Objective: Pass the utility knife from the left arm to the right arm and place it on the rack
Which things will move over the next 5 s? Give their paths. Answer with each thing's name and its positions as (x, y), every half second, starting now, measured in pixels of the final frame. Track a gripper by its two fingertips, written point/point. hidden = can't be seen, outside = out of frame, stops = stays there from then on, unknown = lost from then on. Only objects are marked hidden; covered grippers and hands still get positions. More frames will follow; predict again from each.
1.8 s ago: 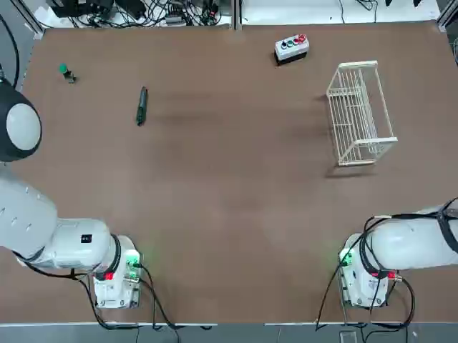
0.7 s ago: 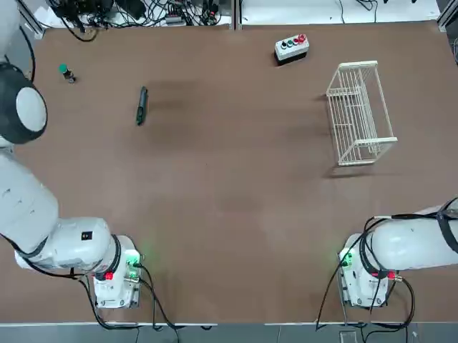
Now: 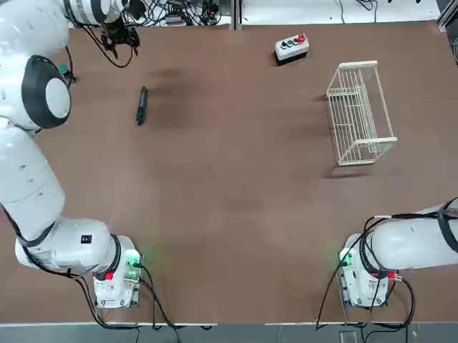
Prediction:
dark green utility knife: (142, 106) (142, 106) (142, 106) (142, 106) (142, 106) (142, 106) (144, 105) (142, 89) (158, 73) (178, 57) (198, 42)
left gripper: (117, 58)/(137, 55) (126, 75)/(144, 72) (134, 90)/(150, 88) (137, 97)/(151, 95) (138, 100)/(150, 98) (140, 100)/(148, 99) (141, 99)/(148, 98) (139, 85)/(146, 84) (154, 72)/(160, 69) (174, 60)/(179, 55) (194, 49)/(198, 41)
right gripper: (389, 1)/(417, 2) (388, 1)/(417, 2) outside outside outside outside (380, 5)/(408, 5) (379, 7)/(406, 7) (356, 11)/(375, 9) (327, 16)/(336, 10) (299, 20)/(298, 12)

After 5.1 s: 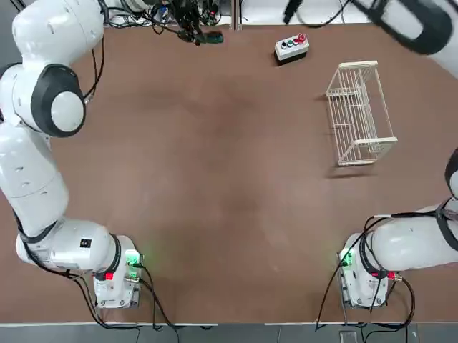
dark green utility knife: (202, 37) (209, 32) (213, 32) (216, 33) stops
left gripper: (198, 44)/(202, 37) (202, 41)/(207, 33) (205, 41)/(209, 32) (207, 42)/(210, 34) (207, 44)/(210, 34) (206, 43)/(210, 34) (207, 43)/(210, 34) (207, 43)/(210, 34) (207, 43)/(210, 34) (204, 41)/(210, 30) (185, 30)/(205, 15)
right gripper: (286, 24)/(285, 16) (248, 31)/(246, 24) (229, 31)/(226, 22) (218, 38)/(216, 27) (218, 40)/(216, 28) (221, 40)/(218, 28) stops

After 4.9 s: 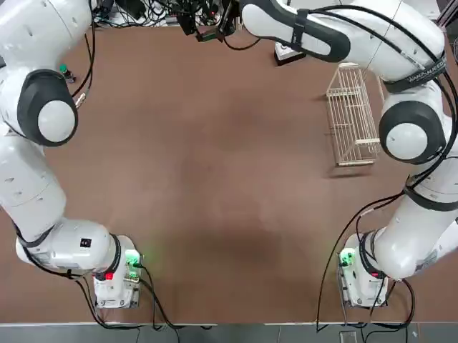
dark green utility knife: (215, 33) (225, 26) (270, 11) (320, 14) (350, 46) (363, 72) (361, 81) (359, 85) (358, 89) (356, 94) (355, 95)
left gripper: (190, 34)/(210, 19) (163, 12)/(182, 0) outside outside outside outside outside outside outside outside outside
right gripper: (221, 41)/(220, 31) (229, 34)/(227, 25) (271, 17)/(270, 9) (320, 20)/(319, 12) (349, 51)/(350, 43) (362, 77)/(364, 69) (359, 86)/(362, 79) (358, 90)/(361, 83) (356, 95)/(360, 88) (353, 100)/(359, 93) (351, 101)/(361, 97)

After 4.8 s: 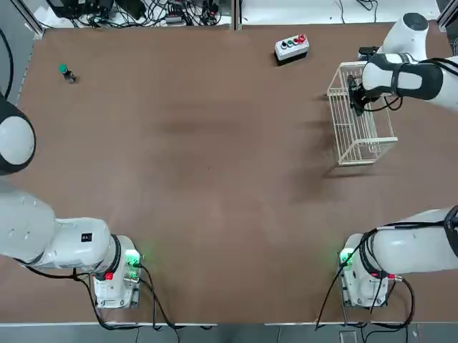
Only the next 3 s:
right gripper: (351, 102)/(358, 96) (351, 100)/(365, 98) (351, 98)/(372, 99) (363, 72)/(387, 73) (381, 29)/(409, 30) (381, 6)/(410, 7) (381, 4)/(409, 8)

